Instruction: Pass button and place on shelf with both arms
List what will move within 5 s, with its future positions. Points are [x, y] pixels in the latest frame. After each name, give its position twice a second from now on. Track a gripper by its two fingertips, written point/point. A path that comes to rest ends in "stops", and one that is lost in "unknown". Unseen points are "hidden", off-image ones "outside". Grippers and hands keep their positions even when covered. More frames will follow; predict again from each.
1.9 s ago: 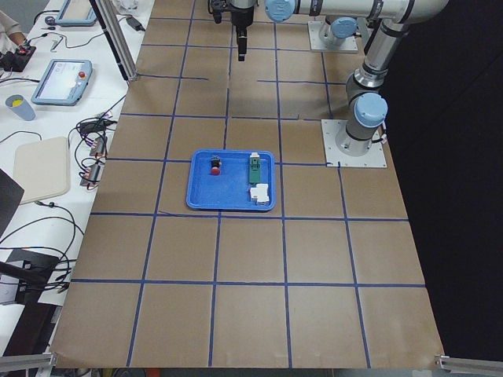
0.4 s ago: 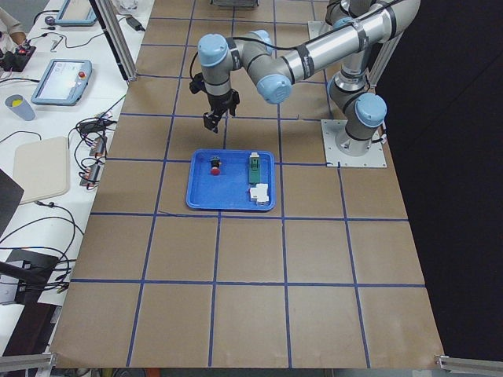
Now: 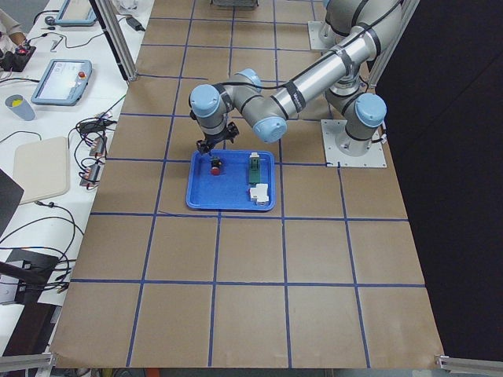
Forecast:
robot's left gripper: [212, 154]/[232, 142] [199, 160]/[221, 157] [205, 169]/[226, 168] [209, 170]/[228, 168] [213, 170]/[223, 170] [210, 159]/[219, 159] [208, 104]/[217, 105] [218, 58]/[227, 58] [234, 29]/[242, 29] [245, 11]/[254, 11] [249, 8]/[257, 7]

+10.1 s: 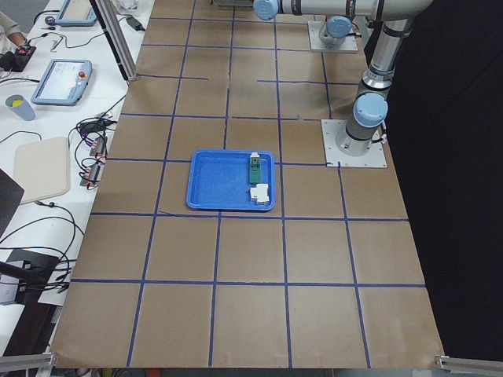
robot's left gripper: [251, 2]/[259, 2] [250, 2]/[259, 1] [247, 2]/[262, 1] [244, 0]/outside [239, 9]/[257, 6] [237, 42]/[253, 35] [237, 58]/[249, 45] [243, 62]/[252, 48] [235, 58]/[245, 45] stops

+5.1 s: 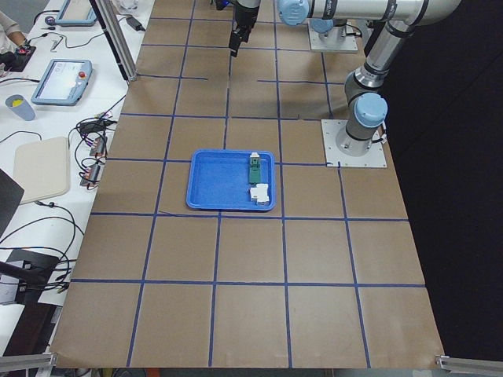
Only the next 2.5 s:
robot's left gripper: [234, 58]/[244, 45] [234, 61]/[242, 47] [237, 65]/[239, 50] [240, 69]/[239, 54] [241, 73]/[239, 58] [241, 74]/[239, 58]

